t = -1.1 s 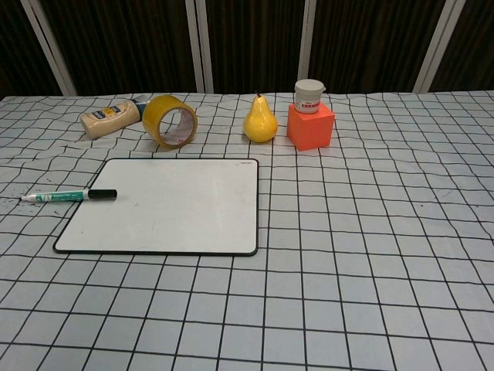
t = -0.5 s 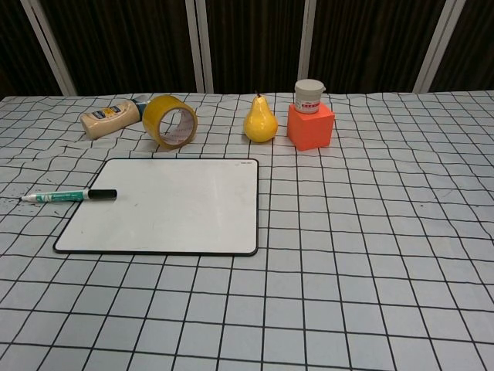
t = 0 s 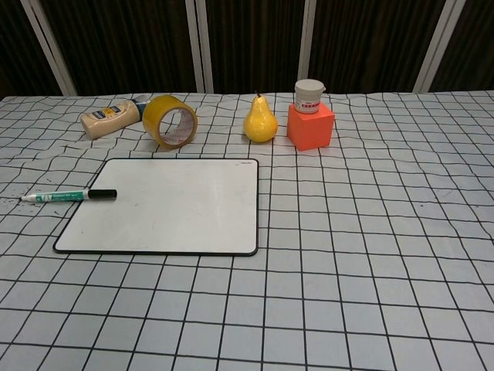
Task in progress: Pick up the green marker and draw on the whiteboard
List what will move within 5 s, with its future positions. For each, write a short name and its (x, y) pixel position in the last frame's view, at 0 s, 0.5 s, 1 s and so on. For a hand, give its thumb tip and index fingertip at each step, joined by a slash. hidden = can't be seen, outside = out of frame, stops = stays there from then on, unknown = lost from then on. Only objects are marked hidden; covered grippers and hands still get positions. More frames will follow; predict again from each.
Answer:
green marker with black cap: (69, 196) (69, 196) (69, 196) (69, 196) (83, 179) (130, 150) (192, 144) (213, 159) (211, 165) (185, 157) (154, 118)
robot hand with orange thumb: outside (28, 180)/(35, 155) (67, 198)/(73, 179) (75, 204)/(79, 190) (91, 186)/(91, 173) (135, 159)/(134, 143) (196, 154)/(192, 138) (218, 169)/(212, 152) (216, 174)/(211, 158) (190, 165)/(185, 149) (160, 128)/(154, 112)

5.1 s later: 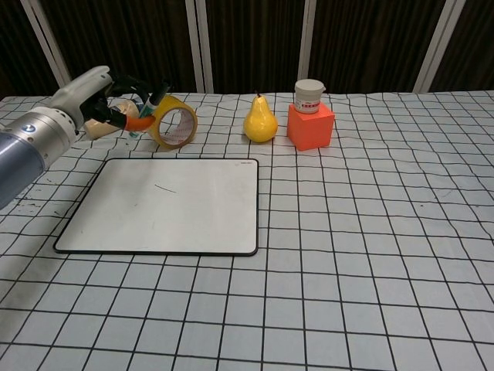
green marker with black cap: (148, 109) (188, 134) (205, 150) (211, 157) (202, 165) (187, 177) (164, 134) (145, 113) (157, 129) (119, 150) (68, 184)
robot hand with orange thumb: (154, 119)/(148, 104) (194, 143)/(189, 127) (211, 159)/(206, 143) (216, 165)/(211, 150) (208, 173)/(203, 158) (193, 185)/(189, 170) (171, 145)/(164, 126) (151, 126)/(144, 106) (160, 140)/(157, 122) (124, 159)/(126, 144) (62, 185)/(72, 163)

